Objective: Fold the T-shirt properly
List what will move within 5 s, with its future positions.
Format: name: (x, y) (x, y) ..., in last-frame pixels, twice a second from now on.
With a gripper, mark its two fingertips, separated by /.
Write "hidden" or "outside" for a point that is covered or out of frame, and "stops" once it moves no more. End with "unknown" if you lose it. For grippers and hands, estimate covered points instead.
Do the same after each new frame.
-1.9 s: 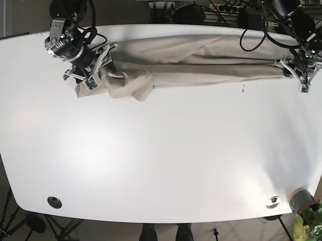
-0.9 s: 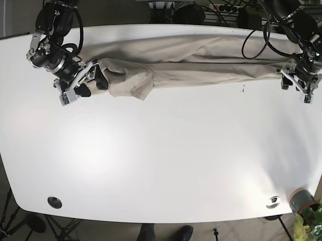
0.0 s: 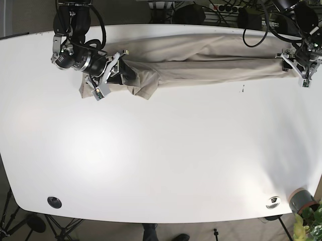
beige T-shirt: (187, 62) (187, 62) (186, 62) (186, 62) (185, 62) (185, 64) (177, 78) (166, 99) (165, 102) stops
robot's left gripper: (297, 73)/(285, 71) (297, 73)/(285, 71) (297, 73)/(285, 71) (302, 89)/(289, 88) (294, 84)/(281, 81) (291, 68)/(279, 64) (284, 88)/(273, 85) (269, 108)/(257, 104) (293, 111)/(278, 110) (284, 99)/(271, 101) (278, 101)/(266, 105)
robot's right gripper: (133, 79)/(127, 82) (117, 75)/(116, 76) (103, 69)/(98, 71) (114, 71)/(100, 78) (135, 63)/(122, 73) (135, 65)/(123, 73) (123, 85)/(110, 90) (104, 108)/(92, 112) stops

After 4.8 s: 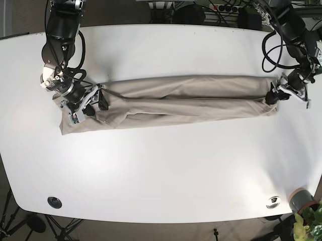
beige T-shirt: (165, 102) (165, 102) (165, 103) (151, 104) (143, 105) stops
robot's left gripper: (281, 101)/(270, 104) (267, 102)/(264, 102) (267, 107)/(265, 107) (218, 112)/(216, 111) (196, 111)/(194, 110) (190, 114)/(181, 112) (170, 121)/(155, 115) (210, 127)/(194, 123) (227, 117)/(218, 114) (217, 112)/(213, 110) (217, 114)/(213, 112)
robot's right gripper: (105, 108)/(93, 112) (105, 108)/(93, 112) (105, 108)/(93, 111) (107, 108)/(95, 112) (110, 108)/(97, 112) (110, 108)/(97, 112) (110, 108)/(97, 112) (109, 115)/(96, 120) (137, 119)/(124, 128) (181, 110)/(169, 123) (195, 108)/(185, 119)

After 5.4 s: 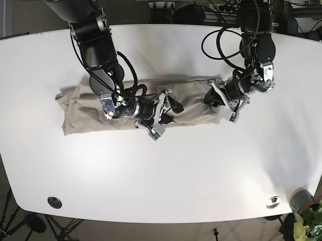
beige T-shirt: (140, 105) (140, 106) (140, 106) (140, 106) (140, 106) (141, 106) (142, 106) (141, 107) (136, 108) (135, 111) (134, 113)
robot's left gripper: (212, 106)/(208, 104) (214, 108)/(206, 105) (215, 123)/(206, 119) (215, 120)/(207, 117) (215, 118)/(207, 116) (217, 118)/(209, 115) (217, 118)/(209, 115) (217, 118)/(210, 115) (207, 117)/(200, 114) (186, 121)/(178, 119) (170, 120)/(163, 117)
robot's right gripper: (180, 111)/(169, 119) (173, 113)/(163, 122) (133, 141)/(121, 146) (70, 141)/(59, 140) (53, 123)/(45, 119) (67, 115)/(58, 110) (83, 117)/(74, 114) (79, 114)/(78, 114) (72, 119)/(71, 119) (90, 124)/(89, 124) (123, 123)/(122, 124)

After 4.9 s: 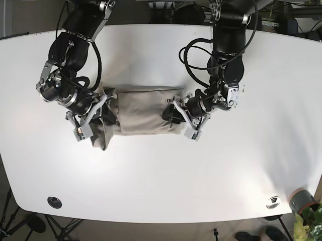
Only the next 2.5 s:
robot's left gripper: (174, 121)/(166, 118) (168, 119)/(160, 116) stops
robot's right gripper: (114, 123)/(113, 124) (146, 124)/(145, 125) (152, 125)/(151, 126) (154, 123)/(153, 123) (151, 122)/(150, 123) (151, 123)/(150, 123)

